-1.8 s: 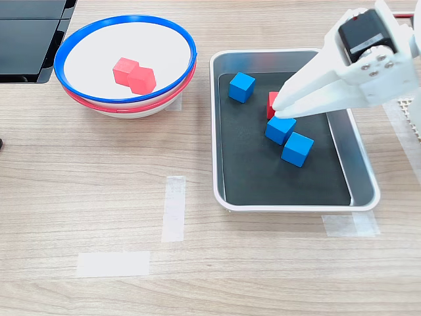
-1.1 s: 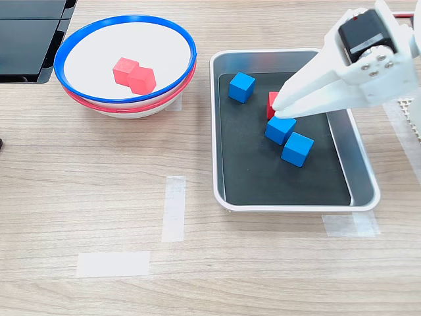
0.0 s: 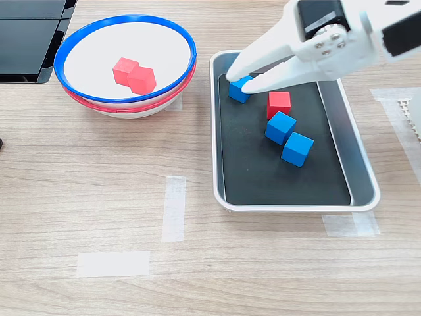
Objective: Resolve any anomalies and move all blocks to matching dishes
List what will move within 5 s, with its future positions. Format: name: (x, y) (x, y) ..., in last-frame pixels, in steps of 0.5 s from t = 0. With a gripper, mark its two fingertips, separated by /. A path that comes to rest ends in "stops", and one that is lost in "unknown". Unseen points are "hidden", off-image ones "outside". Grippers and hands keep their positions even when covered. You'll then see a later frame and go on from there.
blue-rimmed white bowl: (126, 62) (126, 62) (124, 58) (123, 54) (121, 50) (97, 40) (73, 30) (83, 107) (102, 205) (106, 199) (110, 199)
red cube: (126, 72) (126, 72) (121, 69) (116, 66) (112, 64) (80, 56) (48, 48) (65, 126) (94, 226) (97, 224) (100, 223)
red cube: (141, 80) (141, 80) (139, 76) (137, 71) (135, 66) (110, 57) (86, 48) (99, 120) (122, 212) (125, 208) (128, 209)
gripper: (238, 78)/(229, 71) (195, 75)/(179, 69) (184, 67)/(169, 61) (182, 62)/(165, 56) (168, 65)/(152, 60) (156, 45)/(156, 45) (127, 20)/(127, 20) (144, 136)/(144, 136) (157, 174)/(157, 175) (158, 165)/(155, 165) (173, 143)/(161, 146)

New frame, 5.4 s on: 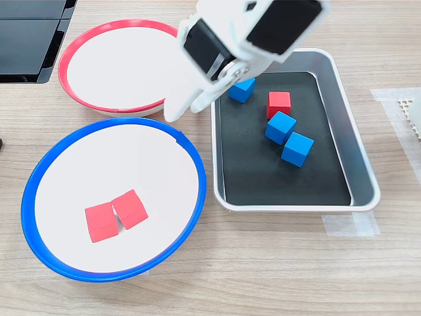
red cube: (130, 209) (130, 209) (130, 209) (130, 209) (130, 209) (130, 209) (130, 209) (130, 210) (127, 186) (131, 108) (139, 59)
blue cube: (297, 149) (297, 149) (297, 149) (237, 138) (137, 171) (124, 179) (111, 188) (110, 188) (106, 188) stops
gripper: (193, 108)/(179, 112) (276, 105)/(263, 112) (301, 137)/(289, 153) (237, 134)/(236, 134) (143, 168)/(141, 169) (140, 166)/(122, 183) (149, 191)/(142, 213) (136, 196)/(133, 219) (137, 204)/(136, 206) (125, 60)/(124, 61) (146, 55)/(138, 58)

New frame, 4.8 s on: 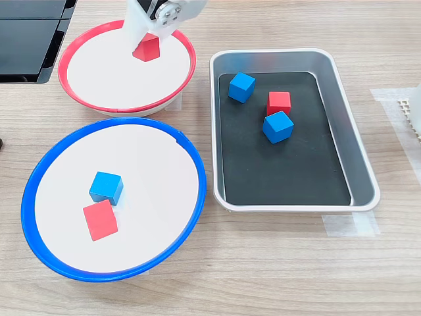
red cube: (100, 220) (100, 220) (100, 220) (100, 220) (100, 220) (100, 220) (100, 220) (100, 220) (100, 218) (100, 211) (101, 204)
red cube: (146, 47) (127, 77) (124, 83) stops
blue cube: (241, 88) (241, 88) (241, 88) (241, 88) (242, 82) (163, 148) (144, 188) (134, 195) hidden hidden (136, 178)
gripper: (146, 49)/(145, 49) (150, 54)/(132, 60) (243, 53)/(228, 64) (246, 76)/(235, 88) (244, 84)/(243, 85) (153, 137)/(151, 138) (149, 171)/(140, 182) (135, 199)/(114, 219) (127, 220)/(102, 234) (109, 207)/(83, 216) (110, 196)/(108, 197)

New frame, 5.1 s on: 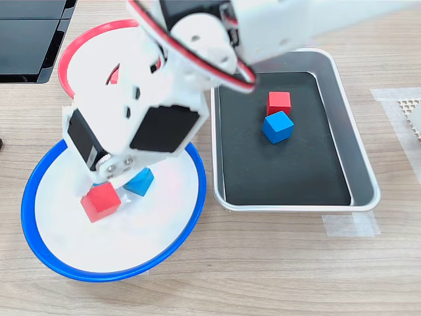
red cube: (101, 202) (130, 80) (149, 54) (143, 69) stops
red cube: (279, 105) (279, 105) (279, 105) (279, 105) (279, 105) (279, 105) (262, 95) (183, 59) (131, 90) (129, 94) (129, 94)
gripper: (110, 184)/(108, 185) (136, 62)/(134, 62) (154, 48)/(142, 51) (235, 30)/(217, 38) (295, 76)/(277, 81) (286, 99)/(269, 102) (275, 98)/(273, 98) (169, 63)/(167, 63) (158, 66)/(138, 67) (288, 92)/(272, 102) (282, 114)/(265, 123)

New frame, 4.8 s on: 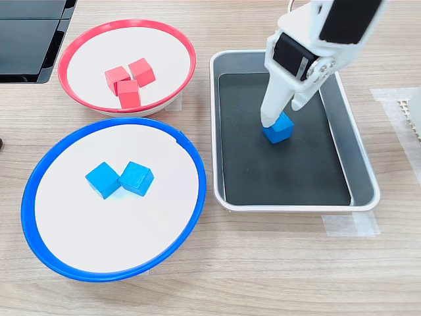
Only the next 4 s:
blue cube: (278, 127) (278, 127) (214, 120) (157, 165) (99, 210) stops
gripper: (287, 110)/(270, 119) (283, 121)/(270, 129) (211, 114)/(210, 114) (132, 173)/(114, 181) (175, 55)/(175, 55) (271, 78)/(271, 78) (283, 94)/(283, 94) stops

